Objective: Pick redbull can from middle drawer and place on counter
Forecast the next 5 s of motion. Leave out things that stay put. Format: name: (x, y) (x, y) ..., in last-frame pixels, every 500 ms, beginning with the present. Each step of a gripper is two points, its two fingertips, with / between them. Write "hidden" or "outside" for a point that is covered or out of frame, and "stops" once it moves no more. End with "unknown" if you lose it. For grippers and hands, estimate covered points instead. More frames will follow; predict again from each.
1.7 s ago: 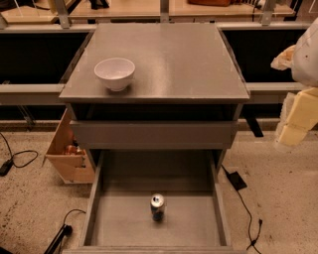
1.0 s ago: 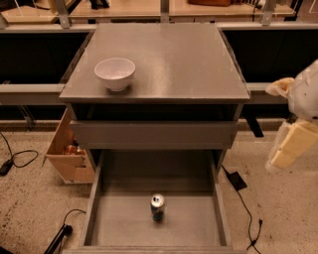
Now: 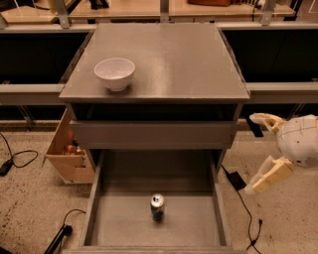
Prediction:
Red Bull can: (158, 207) (158, 207) (158, 207) (158, 207) (158, 207) (158, 207) (158, 207) (158, 207) (158, 207) (156, 203) (155, 198)
robot gripper: (247, 191)/(251, 117) (221, 191)/(227, 123) (195, 190)/(202, 129) (176, 203)/(182, 148) (167, 211)/(173, 159) (163, 215)/(170, 164) (159, 220)/(166, 170) (156, 220)/(161, 177) (154, 213)/(155, 188) (152, 209)/(154, 188) (151, 205)/(154, 188)

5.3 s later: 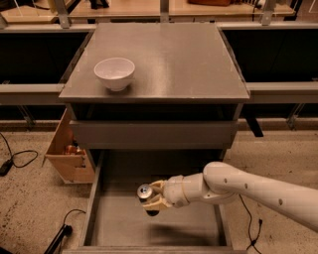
Red Bull can: (149, 200) (145, 157) (150, 96) (162, 66) (163, 62) (163, 49) (164, 21) (163, 15) (162, 29) (165, 41) (166, 42)
robot gripper: (143, 206)/(148, 188) (136, 162)/(143, 143) (139, 99)/(147, 80) (149, 66)/(158, 51) (149, 61)/(158, 46) (149, 47)/(157, 33) (152, 17)/(160, 6) (153, 9)/(160, 4) (153, 23)/(158, 16) (157, 35)/(162, 29) (158, 37)/(163, 31)

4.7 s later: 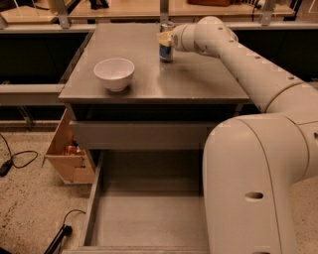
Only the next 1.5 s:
robot gripper: (158, 37)/(163, 31) (158, 37)/(163, 31) (155, 39)/(162, 28) (153, 42)/(162, 26)

